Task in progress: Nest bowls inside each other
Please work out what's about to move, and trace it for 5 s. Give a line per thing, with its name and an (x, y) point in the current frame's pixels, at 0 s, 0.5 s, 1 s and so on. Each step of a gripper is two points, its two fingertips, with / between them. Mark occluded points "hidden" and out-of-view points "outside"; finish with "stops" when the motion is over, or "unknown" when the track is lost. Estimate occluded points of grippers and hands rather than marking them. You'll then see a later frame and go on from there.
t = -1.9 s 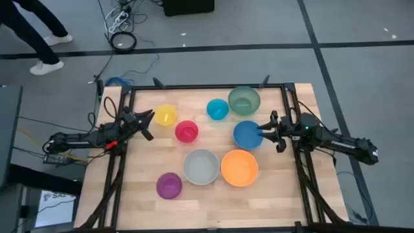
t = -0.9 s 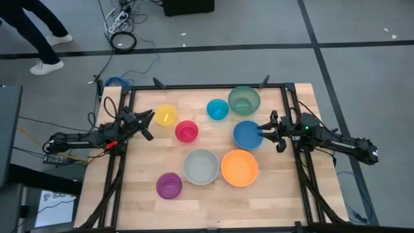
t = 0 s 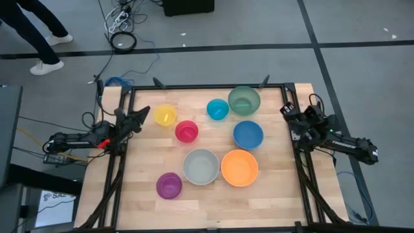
gray bowl: (201, 167) (201, 167) (201, 167) (201, 167) (201, 167) (201, 167) (205, 163) (221, 126) (239, 96) (241, 106) (239, 106)
orange bowl: (239, 168) (239, 168) (239, 168) (239, 168) (239, 168) (239, 168) (245, 168) stops
robot's left gripper: (150, 107)/(150, 108) (150, 107)/(151, 108) (158, 114)/(159, 116) (167, 130)/(168, 133) (167, 134)/(168, 137) (167, 134)/(168, 138) (169, 133)/(169, 137) (173, 132)/(173, 135) stops
robot's right gripper: (287, 120)/(283, 115) (288, 118)/(284, 113) (256, 115)/(255, 111) (212, 137)/(214, 133) (208, 153)/(211, 147) (210, 157)/(214, 150) (211, 153)/(212, 152) (233, 105)/(233, 105) (252, 88)/(252, 88) (251, 102)/(255, 100) (258, 114)/(263, 110)

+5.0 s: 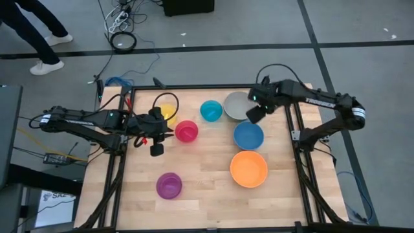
green bowl: (239, 107) (239, 107) (239, 107) (239, 107) (239, 107) (235, 108) (232, 109) stops
gray bowl: (239, 106) (239, 106) (239, 106) (239, 106) (239, 106) (235, 107) (232, 109) stops
orange bowl: (248, 169) (248, 169) (247, 170) (243, 161) (241, 122) (236, 105) (232, 108) stops
blue bowl: (248, 136) (248, 136) (248, 136) (248, 136) (248, 136) (249, 136) (249, 137) (249, 137) (249, 137) (241, 123) (231, 110)
robot's right gripper: (258, 114)/(263, 110) (262, 152)/(266, 149) (259, 165)/(263, 162) (258, 159)/(258, 159) (251, 102)/(251, 102) (246, 101)/(249, 100) (254, 106)/(259, 103) (260, 132)/(265, 128) (258, 137)/(262, 135) (250, 120)/(250, 120) (237, 103)/(238, 103)

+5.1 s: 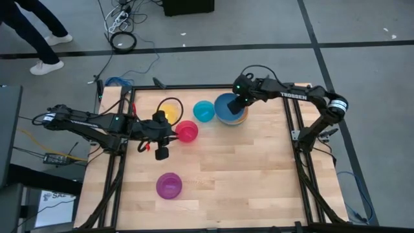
pink bowl: (186, 131) (186, 131) (186, 131) (186, 131) (186, 131) (185, 131) (189, 125) (216, 110) (232, 104) (231, 110) (231, 110)
robot's left gripper: (177, 135)/(178, 138) (177, 134)/(177, 138) (166, 138)/(166, 142) (175, 144)/(174, 147) (182, 139)/(181, 142) (181, 139)/(180, 142) (186, 140)/(186, 141) (215, 115)/(215, 115) (232, 114)/(232, 114) (231, 111)/(232, 116) (201, 118)/(199, 124)
robot's right gripper: (237, 104)/(239, 103) (244, 102)/(248, 99) (238, 116)/(241, 112) (246, 135)/(249, 130) stops

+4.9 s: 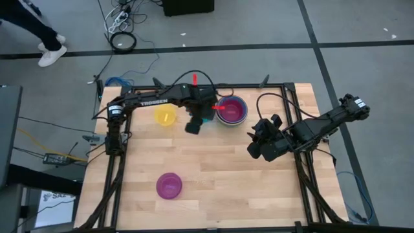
teal bowl: (204, 111) (204, 110) (204, 110) (204, 109) (219, 109) (234, 109) stops
yellow bowl: (165, 115) (165, 115) (165, 115) (165, 115) (165, 115) (165, 115) (165, 115) (165, 115) (165, 115) (181, 107) (214, 104)
robot's left gripper: (203, 117)/(201, 123) (201, 120)/(200, 125) (200, 116)/(199, 121) (204, 118)/(204, 118) (223, 113)/(223, 113) (231, 111)/(231, 117) (196, 114)/(195, 120) (166, 119)/(166, 126) (164, 120)/(165, 126) (175, 119)/(175, 119) (214, 113)/(214, 113)

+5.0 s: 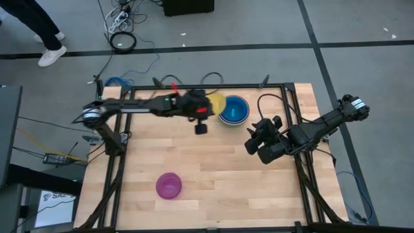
yellow bowl: (214, 104) (230, 106) (233, 109) stops
purple bowl: (169, 186) (169, 186) (169, 186) (169, 186) (169, 186) (169, 186) (169, 186) (174, 188) (176, 191) stops
robot's left gripper: (214, 113)/(214, 113) (230, 116)/(230, 117) (232, 116)/(232, 120) (209, 124)/(208, 129) (171, 157)/(170, 161) (156, 170)/(157, 174) (157, 175)/(158, 180) (159, 175)/(160, 180) (161, 176)/(162, 181) (165, 176)/(167, 181) (167, 178)/(170, 183)
robot's right gripper: (248, 129)/(252, 125) (248, 130)/(252, 127) (248, 132)/(252, 128) (248, 135)/(252, 131) (238, 151)/(239, 146) (234, 146)/(236, 141) stops

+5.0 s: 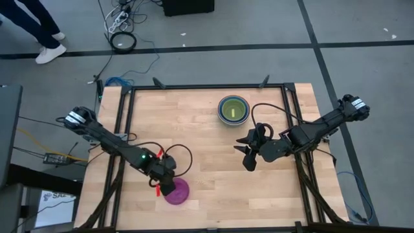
purple bowl: (176, 191) (176, 191) (213, 135) (221, 122) (229, 110) (232, 108) stops
robot's left gripper: (167, 178)/(170, 183) (175, 181)/(175, 181) (210, 124)/(210, 124) (228, 99)/(228, 99) (228, 98)/(228, 98) (227, 96)/(229, 99) (226, 102)/(227, 106) (201, 92)/(201, 99) (152, 98)/(153, 104) (132, 98)/(133, 104) (147, 110)/(149, 114)
robot's right gripper: (235, 147)/(236, 142) (235, 147)/(237, 142) (238, 140)/(241, 135) (240, 139)/(243, 134) (242, 140)/(245, 136) (242, 140)/(245, 136) (244, 135)/(246, 131) (240, 139)/(242, 134) (240, 120)/(239, 113) (273, 113)/(272, 107) (259, 119)/(259, 114)

